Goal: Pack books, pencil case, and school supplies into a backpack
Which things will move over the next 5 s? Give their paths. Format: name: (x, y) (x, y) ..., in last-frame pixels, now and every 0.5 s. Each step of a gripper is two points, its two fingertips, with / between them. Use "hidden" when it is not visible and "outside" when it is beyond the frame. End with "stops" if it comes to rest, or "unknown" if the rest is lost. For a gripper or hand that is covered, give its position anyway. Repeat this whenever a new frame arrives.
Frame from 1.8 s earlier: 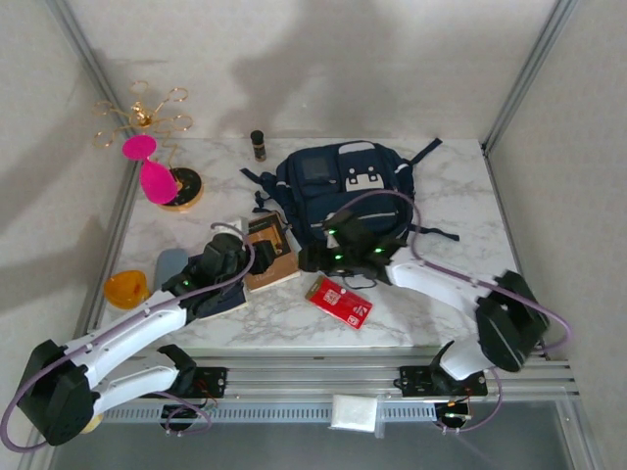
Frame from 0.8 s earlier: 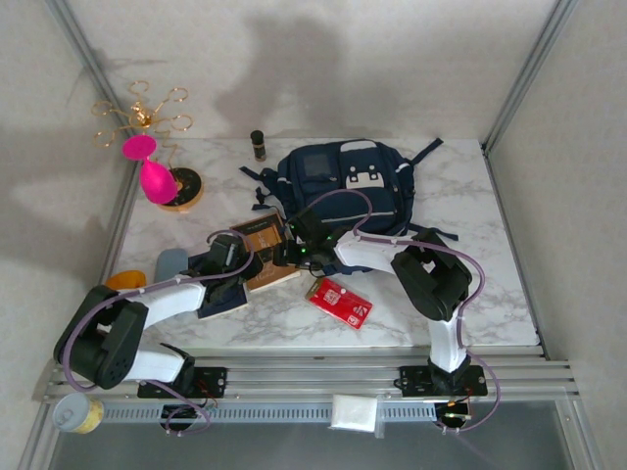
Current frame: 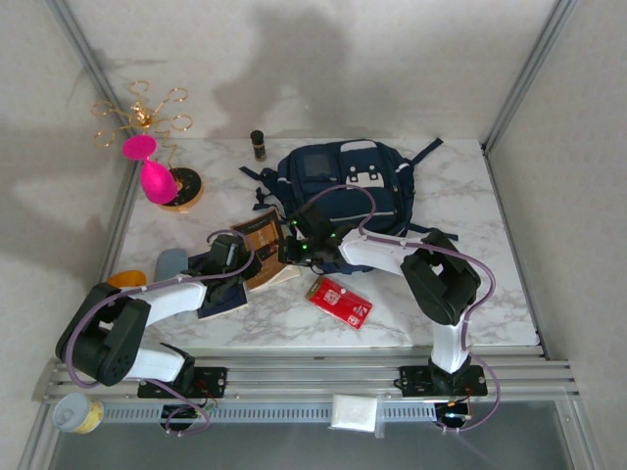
brown paperback book: (264, 251) (264, 250) (268, 250) (273, 247) (271, 249) (271, 246) (271, 243) (268, 240) (279, 226) (309, 208) (319, 201)
left gripper: (258, 262)/(259, 267) (258, 262)/(259, 267) (257, 258)/(258, 262) (248, 239)/(250, 252) (243, 233)/(245, 258) (246, 238)/(246, 260) (250, 242)/(248, 263) (250, 246)/(248, 260) (258, 229)/(256, 237) (288, 205)/(286, 212) (298, 199)/(296, 206)
right gripper: (278, 251)/(281, 260) (283, 249)/(285, 257) (284, 244)/(286, 250) (279, 234)/(281, 240) (271, 235)/(274, 240) (276, 234)/(278, 239) (280, 233)/(282, 238) (286, 236)/(289, 241) (305, 224)/(318, 238) (316, 223)/(325, 236) (327, 220)/(333, 229)

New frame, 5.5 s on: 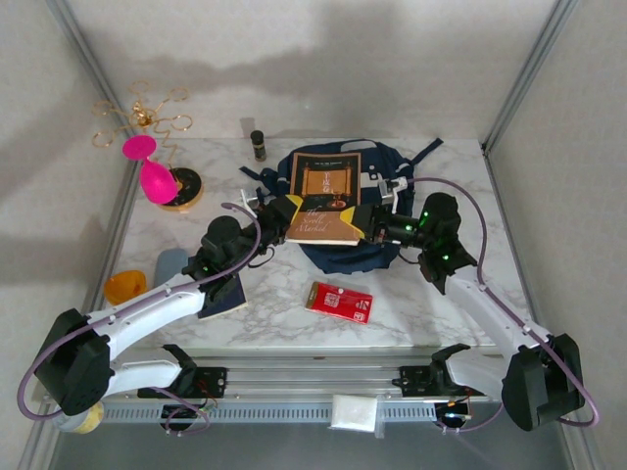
brown paperback book: (324, 198) (361, 187) (406, 174) (414, 170) (414, 169) (410, 178) (390, 228) (362, 235) (341, 218) (336, 212) (333, 208)
navy backpack: (345, 202) (345, 202) (345, 202) (345, 202) (345, 202) (344, 203) (340, 204) (338, 209) (336, 212) stops
left gripper: (303, 199)/(301, 205) (313, 205)/(313, 217) (348, 243)/(347, 251) (357, 242)/(355, 248) (357, 229)/(355, 235) (355, 216)/(353, 221) (349, 197)/(347, 202) (345, 193)/(344, 198) (342, 195)/(341, 200) stops
right gripper: (340, 215)/(342, 220) (366, 202)/(368, 207) (396, 194)/(398, 200) (402, 194)/(404, 200) (402, 195)/(404, 201) (400, 204)/(402, 209) (389, 244)/(391, 248) (366, 246)/(368, 250) (350, 226)/(352, 232) (343, 233)/(344, 239) (342, 239)/(343, 246)

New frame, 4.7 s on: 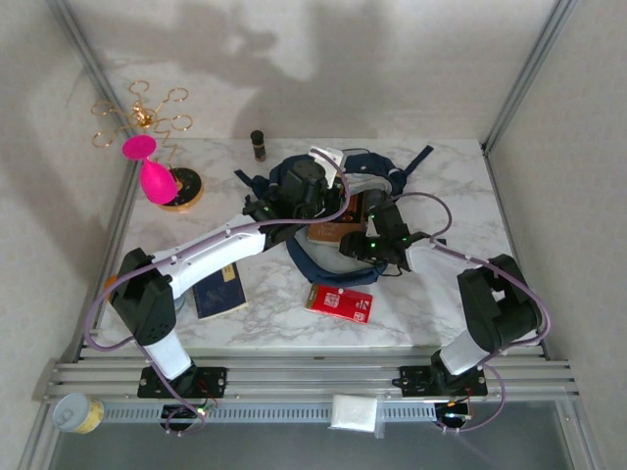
brown paperback book: (336, 212) (332, 205) (329, 201) hidden hidden hidden hidden hidden hidden hidden hidden
dark blue book with yellow label: (216, 281) (216, 281) (216, 281) (216, 281) (216, 281) (216, 281) (216, 280) (216, 280) (225, 274) (251, 253) (253, 244)
left gripper: (340, 196)/(339, 201) (339, 196)/(338, 201) (339, 208)/(337, 217) (304, 227)/(303, 240) (242, 255)/(243, 263) (220, 282)/(221, 287) (218, 286)/(219, 291) (220, 284)/(221, 289) (220, 269)/(221, 275) (218, 246)/(220, 260) (232, 235)/(229, 264)
right gripper: (340, 242)/(341, 249) (343, 238)/(344, 244) (352, 236)/(353, 243) (335, 243)/(337, 251) (270, 265)/(272, 273) (237, 280)/(240, 290) (232, 282)/(236, 292) (234, 282)/(237, 290) (241, 272)/(243, 279) (253, 243)/(255, 248) (259, 234)/(261, 239)

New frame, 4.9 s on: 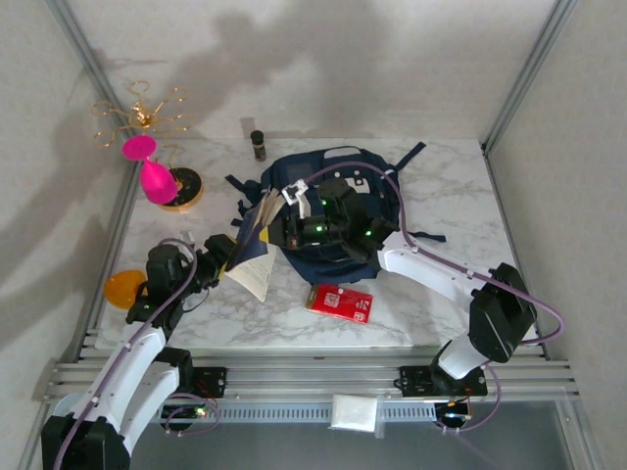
dark blue book with yellow label: (254, 244) (251, 245) (248, 227) (261, 225) (292, 211) (323, 197) (389, 203) (431, 213) (434, 219) (424, 224) (353, 243)
left gripper: (232, 237)/(229, 265) (232, 228)/(230, 257) (236, 236)/(234, 244) (249, 231)/(247, 238) (265, 221)/(266, 230) (281, 211)/(284, 222) (327, 228)/(327, 241) (364, 251)/(360, 262) (365, 249)/(361, 256) (357, 225)/(354, 230) (353, 201)/(350, 206)
right gripper: (260, 234)/(262, 239) (259, 235)/(261, 240) (274, 237)/(276, 242) (282, 235)/(300, 246) (307, 223)/(319, 231) (333, 211)/(337, 217) (389, 217)/(391, 222) (427, 226)/(429, 231) (430, 231)/(432, 236) (422, 237)/(424, 242) (358, 254)/(360, 258)

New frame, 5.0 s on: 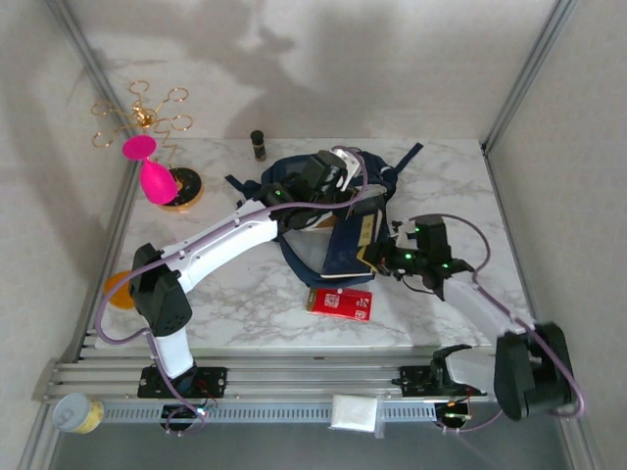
dark blue book with yellow label: (353, 243) (326, 213) (326, 215) (324, 210) (326, 207) hidden hidden hidden hidden hidden hidden
navy backpack: (330, 213) (328, 216) (327, 217) (327, 217) (331, 216) (337, 214) (339, 211) (339, 207) (343, 201) (347, 199) (353, 195)
left gripper: (353, 201)/(350, 206) (344, 196)/(341, 201) (344, 196)/(341, 201) (343, 196)/(340, 201) (358, 200)/(355, 205) (355, 195)/(354, 205) (316, 205)/(317, 216) (274, 226)/(276, 234) (268, 232)/(270, 239) (262, 238)/(265, 244) (263, 241)/(266, 248)
right gripper: (358, 254)/(360, 258) (331, 219)/(334, 225) (338, 239)/(340, 246) (337, 235)/(339, 242) (364, 234)/(366, 241) (377, 240)/(379, 247) (367, 248)/(369, 255) (351, 254)/(353, 262) (318, 260)/(320, 268) (292, 253)/(294, 260) (323, 240)/(325, 247)

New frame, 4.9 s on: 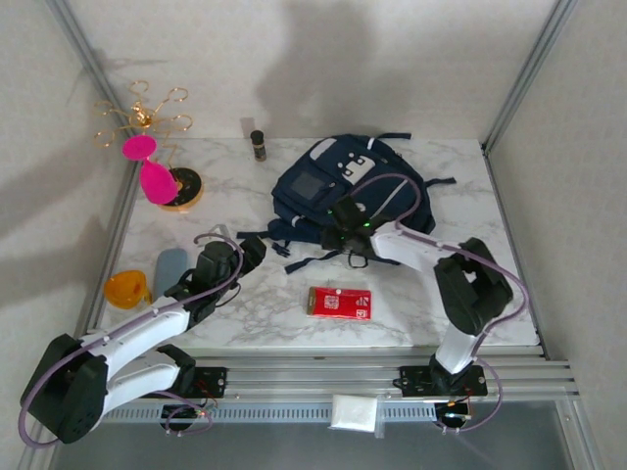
navy backpack: (353, 196) (355, 193) (356, 192) (356, 192) (357, 192) (357, 192) (355, 193) (347, 196) (340, 198) stops
left gripper: (262, 242)/(265, 248) (268, 239)/(271, 250) (279, 236)/(284, 248) (291, 232)/(297, 244) (304, 228)/(311, 239) (318, 220)/(323, 227) (322, 216)/(326, 221) (312, 217)/(315, 221) (302, 218)/(305, 222) stops
right gripper: (322, 237)/(324, 244) (326, 252)/(328, 259) (329, 254)/(331, 261) (332, 253)/(334, 260) (334, 253)/(336, 259) (335, 253)/(337, 259) (332, 253)/(334, 260) (325, 255)/(327, 262) (318, 257)/(320, 264) stops

